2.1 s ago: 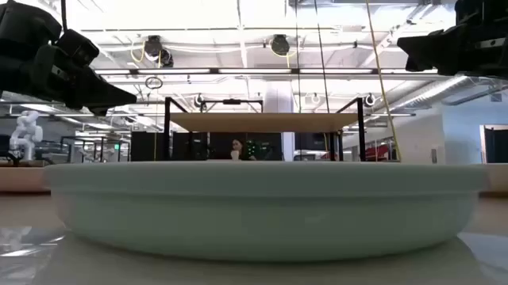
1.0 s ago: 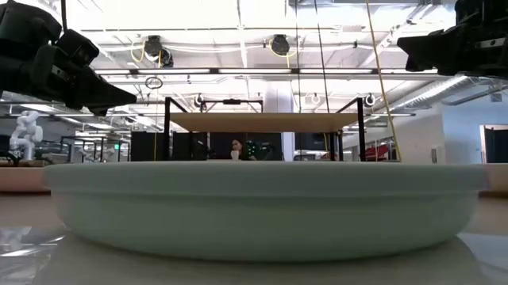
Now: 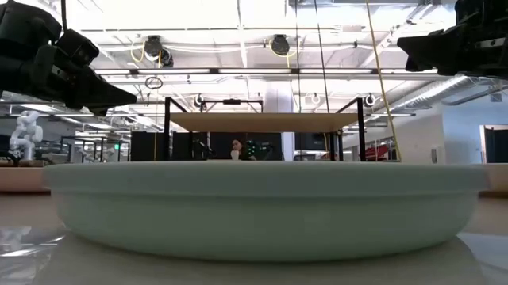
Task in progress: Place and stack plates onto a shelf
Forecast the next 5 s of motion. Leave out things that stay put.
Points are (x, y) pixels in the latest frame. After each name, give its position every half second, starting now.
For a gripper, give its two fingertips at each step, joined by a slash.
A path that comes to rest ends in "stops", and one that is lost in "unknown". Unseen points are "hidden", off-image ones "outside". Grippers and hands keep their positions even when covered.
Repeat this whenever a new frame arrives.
robot's right gripper: (398, 54)/(398, 54) (399, 40)/(399, 40) outside (379, 14)/(379, 14) (367, 34)/(367, 34) (378, 91)/(376, 90) (384, 124)/(384, 117) (363, 92)/(371, 92) (391, 119)/(399, 117) (401, 166)/(405, 162) (403, 170)/(407, 164)

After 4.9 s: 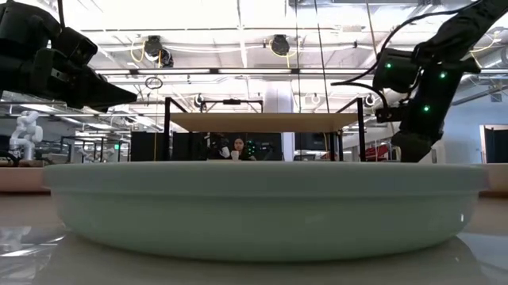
beige plate: hidden hidden hidden hidden (391, 110) (323, 72) (298, 70) (303, 92) (307, 111) stops
robot's left gripper: (137, 99)/(136, 99) (137, 99)/(136, 99) (137, 99)/(136, 99) (137, 99)/(136, 99) (137, 98)/(136, 98) (138, 93)/(137, 92) (138, 93)/(137, 92) (139, 94)/(138, 93) (140, 95)/(139, 94) (142, 85)/(142, 84) (145, 59)/(145, 58)
robot's right gripper: (403, 170)/(407, 164) (403, 176)/(408, 171) (406, 181)/(407, 179) (399, 159)/(399, 159) (366, 95)/(366, 95) (309, 26)/(309, 26) (292, 80)/(292, 80) (300, 90)/(300, 90) (297, 106)/(297, 106) (286, 62)/(287, 62) (298, 6)/(298, 7)

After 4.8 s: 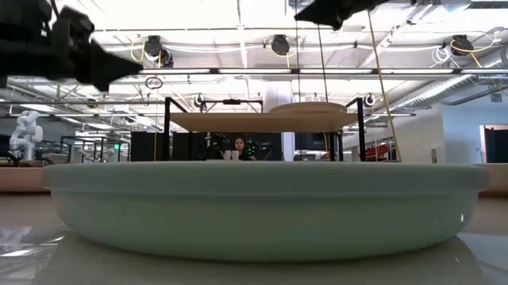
pale peach plate: hidden hidden hidden hidden hidden hidden hidden hidden (134, 76) (223, 39) (266, 61)
robot's left gripper: (144, 67)/(144, 66) (148, 72)/(147, 71) (132, 123)/(132, 124) (120, 146)/(121, 148) (118, 160)/(121, 166) (116, 170)/(119, 178) (105, 176)/(106, 179) (113, 151)/(113, 151) (151, 63)/(151, 63) (234, 33)/(234, 33) (288, 56)/(288, 56)
robot's right gripper: (294, 19)/(294, 20) outside/(298, 1) outside outside outside outside outside outside outside outside outside

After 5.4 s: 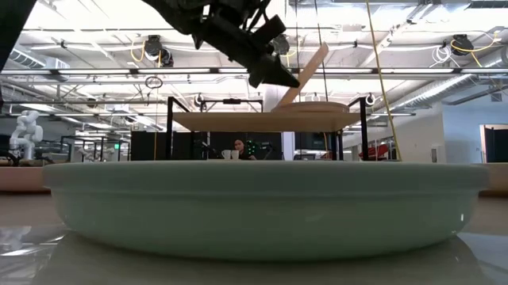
pale peach plate: (300, 79) (302, 88) (304, 98) (306, 107) stops
robot's left gripper: (298, 83)/(298, 84) (296, 84)/(296, 85) (288, 74)/(289, 76) outside outside outside outside outside stops
robot's right gripper: outside outside outside outside (308, 31)/(307, 32) (311, 85)/(309, 86) (344, 152)/(328, 150) (328, 167)/(317, 162) (327, 191)/(320, 187) (310, 155)/(309, 155) outside

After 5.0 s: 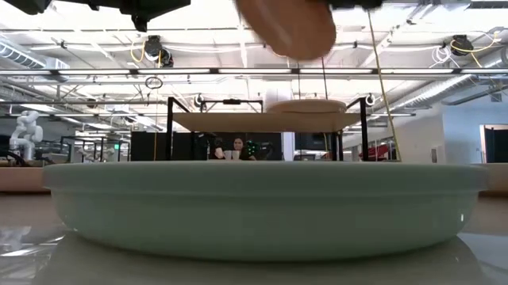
orange plate: (286, 16) (288, 34) (290, 52) (295, 80) (299, 97) (303, 98) (305, 99) stops
robot's left gripper: outside (191, 2)/outside (191, 3)/outside (191, 3)/outside (191, 3)/outside (191, 3)/outside (191, 3)/outside (194, 3)/outside (194, 3)/outside (194, 3)/outside (241, 15)/(238, 11)
robot's right gripper: outside (303, 6)/(303, 6) (289, 38)/(289, 38) (292, 83)/(292, 83) (297, 95)/(297, 95) (300, 94)/(300, 93) (293, 69)/(294, 69) (299, 77)/(300, 75) (304, 97)/(305, 93) (307, 16)/(308, 17) outside

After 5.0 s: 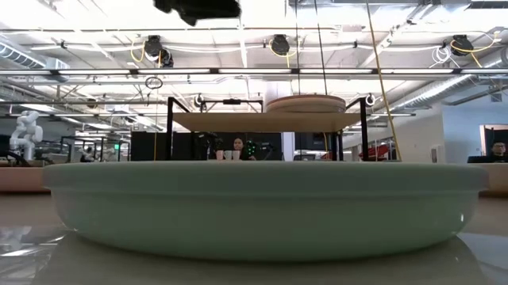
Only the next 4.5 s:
mint green plate: (266, 207) (266, 207) (270, 138) (279, 116) (291, 155) (302, 195) (295, 142) (287, 89) (293, 81) (299, 73)
robot's left gripper: (241, 15)/(238, 11) (247, 106)/(242, 100) (229, 185)/(225, 182) (237, 175)/(235, 173) (244, 162)/(242, 161) (241, 181)/(240, 180) (236, 185)/(235, 185) (265, 85)/(266, 84) (267, 60)/(268, 60) (272, 68)/(272, 68)
robot's right gripper: outside outside outside outside outside/(324, 1) (326, 5)/(324, 9) (325, 0)/(324, 5) outside outside outside

